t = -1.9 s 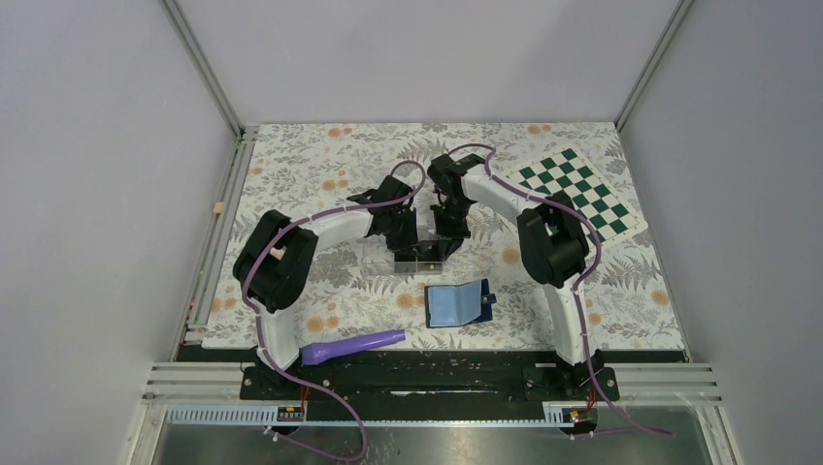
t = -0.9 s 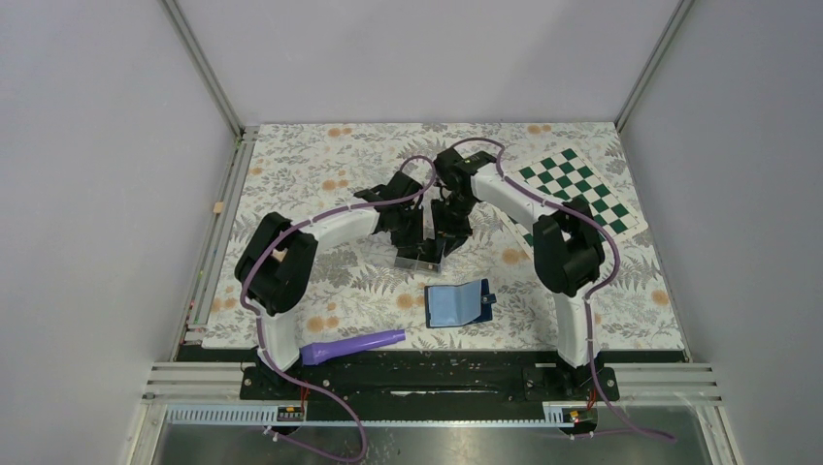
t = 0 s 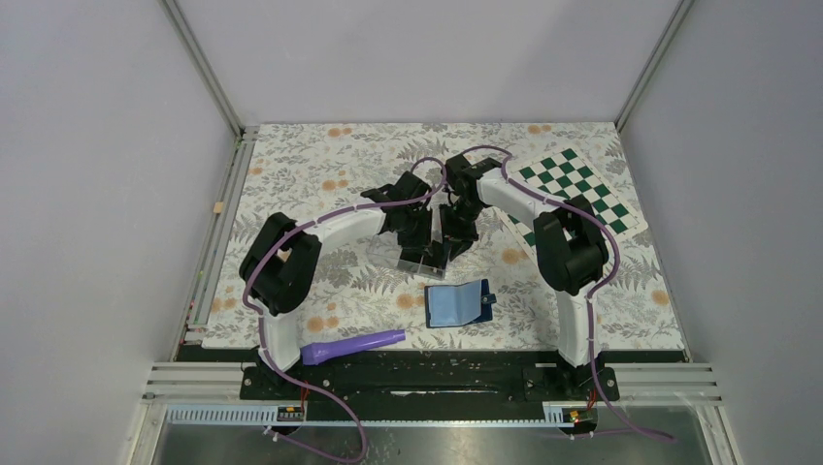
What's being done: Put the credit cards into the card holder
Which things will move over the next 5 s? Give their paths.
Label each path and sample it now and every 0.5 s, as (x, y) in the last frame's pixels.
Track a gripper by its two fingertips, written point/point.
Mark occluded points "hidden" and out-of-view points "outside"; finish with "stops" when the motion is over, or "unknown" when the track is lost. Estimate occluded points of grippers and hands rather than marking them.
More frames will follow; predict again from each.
black credit card with chip: (422, 254) (424, 256) (424, 255) (425, 250) (428, 241) (430, 240) (433, 251) (437, 260) (441, 269) (449, 276) (457, 284)
robot's left gripper: (429, 253)/(432, 253) (433, 254)/(436, 254) (442, 250)/(446, 250) (439, 259)/(439, 259) (432, 225)/(433, 225) (427, 254)/(428, 254) (429, 251)/(429, 251) (428, 254)/(429, 253) (411, 278)/(423, 272) (408, 306)/(417, 302) (422, 309)/(423, 309)
robot's right gripper: (443, 258)/(449, 259) (447, 259)/(452, 260) (447, 259)/(452, 259) (445, 258)/(451, 259) (441, 230)/(465, 234) (448, 251)/(457, 257) (443, 250)/(446, 254) (432, 252)/(432, 252) (451, 279)/(451, 279) (469, 291)/(469, 291) (466, 293)/(466, 293)

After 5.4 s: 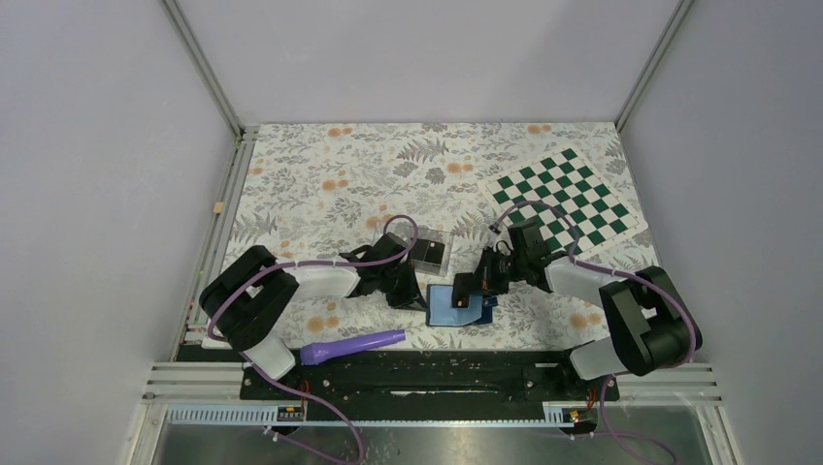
blue card holder: (460, 304) (463, 306) (464, 305) (465, 308) (467, 312) (471, 314) (478, 311) (474, 311) (472, 312) (474, 313) (466, 315)
black credit card with chip: (463, 290) (468, 295) (466, 297) (465, 303) (465, 308) (467, 312) (471, 311) (463, 312) (459, 313) (461, 315) (453, 317)
robot's left gripper: (426, 308)/(426, 307) (428, 307)/(428, 307) (429, 308)/(430, 307) (431, 308)/(431, 308) (432, 309)/(433, 308) (434, 309)/(435, 309) (440, 312)/(441, 312) (442, 312)/(443, 312) (428, 311)/(437, 310) (434, 304)/(448, 302) (437, 307)/(451, 304)
robot's right gripper: (463, 291)/(463, 291) (469, 297)/(469, 297) (465, 297)/(465, 297) (469, 310)/(469, 310) (465, 310)/(465, 310) (458, 310)/(469, 315) (460, 310)/(475, 314) (455, 311)/(468, 315) (444, 310)/(465, 315) (454, 312)/(474, 314) (453, 312)/(465, 314)

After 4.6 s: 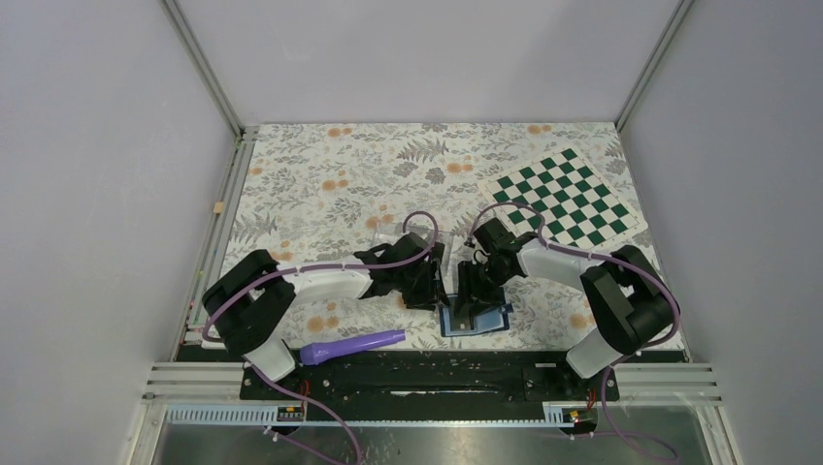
blue card holder: (475, 313) (467, 314) (470, 314) (472, 315) (472, 315) (466, 314) (455, 312) stops
robot's left gripper: (435, 307)/(449, 305) (438, 308)/(450, 305) (443, 308)/(453, 306) (443, 311)/(448, 310) (447, 310)/(452, 309) (459, 306)/(459, 306) (438, 298)/(439, 298) (457, 305)/(470, 303) (463, 305)/(476, 302) (422, 228)/(433, 222) (402, 236)/(415, 233)
robot's right gripper: (456, 314)/(469, 315) (454, 311)/(468, 313) (468, 317)/(469, 317) (468, 320)/(468, 320) (468, 320)/(468, 320) (466, 312)/(466, 312) (468, 305)/(471, 305) (473, 307)/(474, 307) (482, 297)/(485, 297) (462, 256)/(468, 257) (438, 232)/(440, 232)

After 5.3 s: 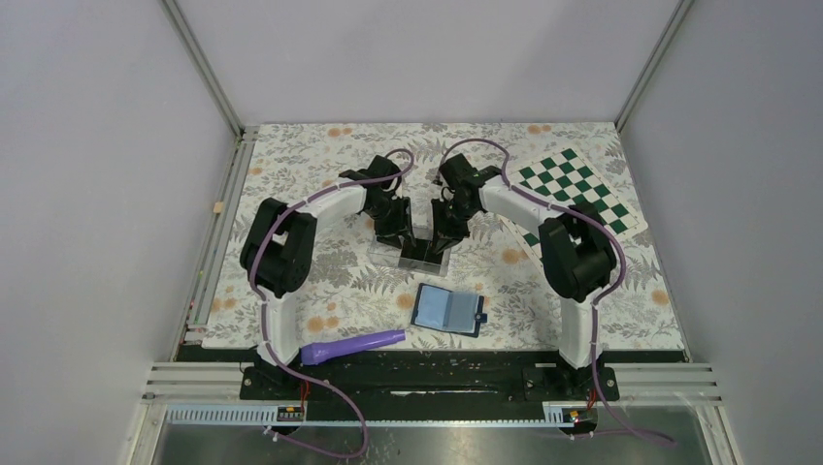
robot's left gripper: (401, 246)/(413, 244) (408, 244)/(419, 241) (404, 245)/(417, 244) (403, 247)/(414, 247) (427, 255)/(436, 254) stops
robot's right gripper: (433, 251)/(436, 251) (429, 250)/(445, 252) (440, 244)/(462, 248) (445, 258)/(456, 260) (443, 258)/(449, 259) stops

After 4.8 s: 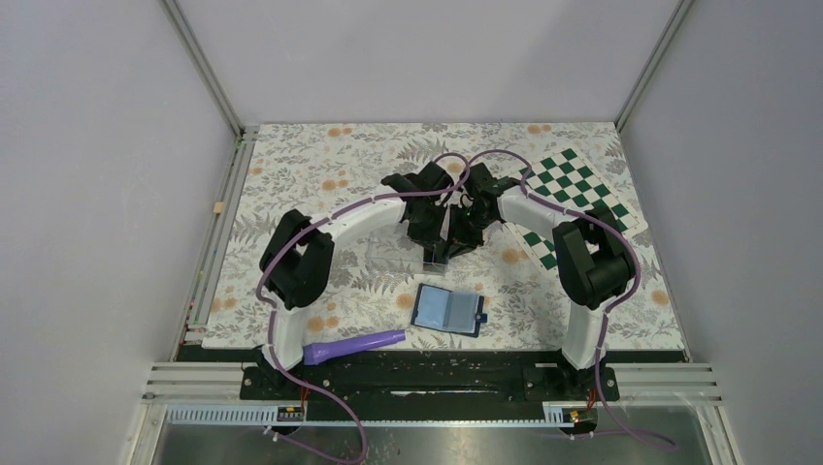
plain black credit card: (435, 252) (432, 253) (432, 253) (431, 250) (428, 244) (425, 237) (425, 241) (428, 265) (430, 268) (454, 294) (457, 298)
robot's left gripper: (434, 249)/(435, 249) (423, 254)/(431, 256) (423, 253)/(432, 255) (429, 249)/(437, 250) (433, 255)/(435, 255) (435, 233)/(436, 233) (425, 261)/(425, 261) (431, 265)/(431, 265) (429, 271)/(432, 268) (403, 293)/(416, 288) (404, 308)/(412, 306)
robot's right gripper: (444, 256)/(447, 256) (444, 256)/(446, 256) (444, 256)/(446, 257) (444, 256)/(446, 257) (444, 256)/(446, 257) (437, 241)/(456, 245) (448, 262)/(458, 265) (439, 264)/(440, 268) (433, 266)/(433, 266) (461, 294)/(461, 294) (464, 297)/(464, 297)

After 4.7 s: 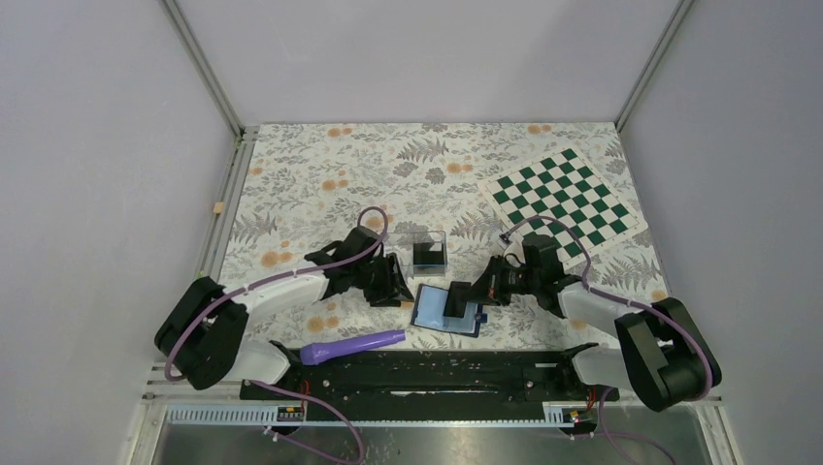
robot's left gripper: (401, 303)/(412, 299) (409, 312)/(412, 311) (414, 313)/(415, 313) (419, 314)/(419, 314) stops

